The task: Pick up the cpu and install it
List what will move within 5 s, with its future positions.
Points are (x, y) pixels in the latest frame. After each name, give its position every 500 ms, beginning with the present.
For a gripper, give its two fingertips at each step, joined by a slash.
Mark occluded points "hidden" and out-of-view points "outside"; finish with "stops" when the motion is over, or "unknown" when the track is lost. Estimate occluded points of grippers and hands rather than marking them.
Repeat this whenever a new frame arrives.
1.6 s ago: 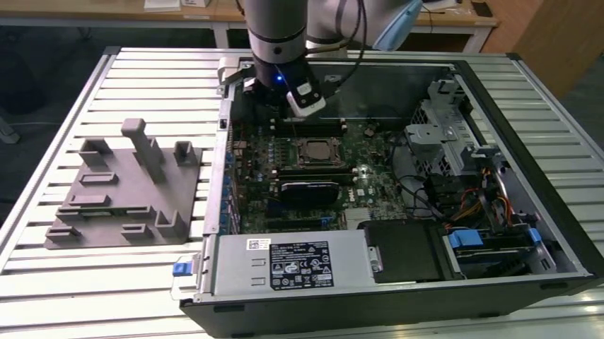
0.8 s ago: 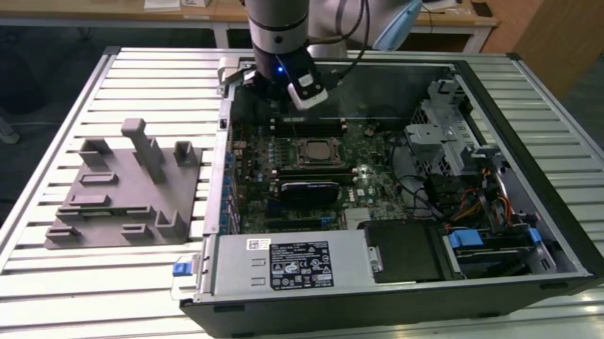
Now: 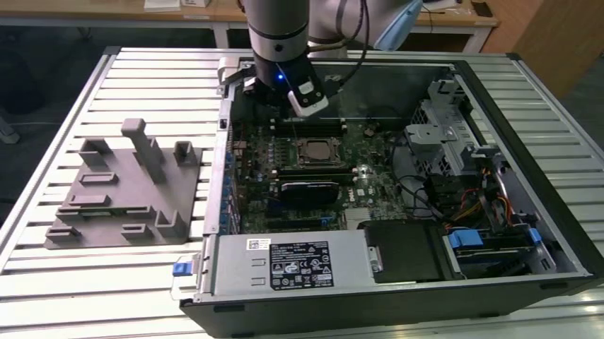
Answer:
metal CPU socket lever: (294, 129) (302, 130) (309, 131) stops
gripper: (285, 123)/(285, 123) (290, 124)/(290, 125) (301, 124)/(301, 124) (308, 124)/(307, 124) (308, 124)/(307, 124) (308, 125)/(307, 125) (308, 125)/(308, 125) (309, 125)/(309, 125) (310, 125)/(310, 125) stops

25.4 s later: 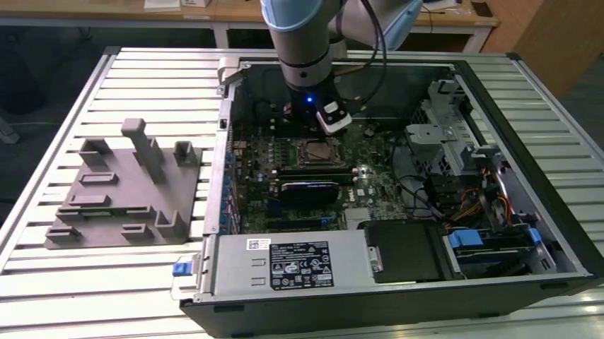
gripper: (321, 142)/(321, 142) (321, 141)/(321, 141) (321, 139)/(321, 139) (321, 136)/(321, 136) (322, 133)/(322, 133) (322, 133)/(322, 133) (323, 138)/(322, 138) (323, 143)/(323, 143) (324, 148)/(324, 148) (324, 152)/(324, 153) (325, 157)/(325, 157)

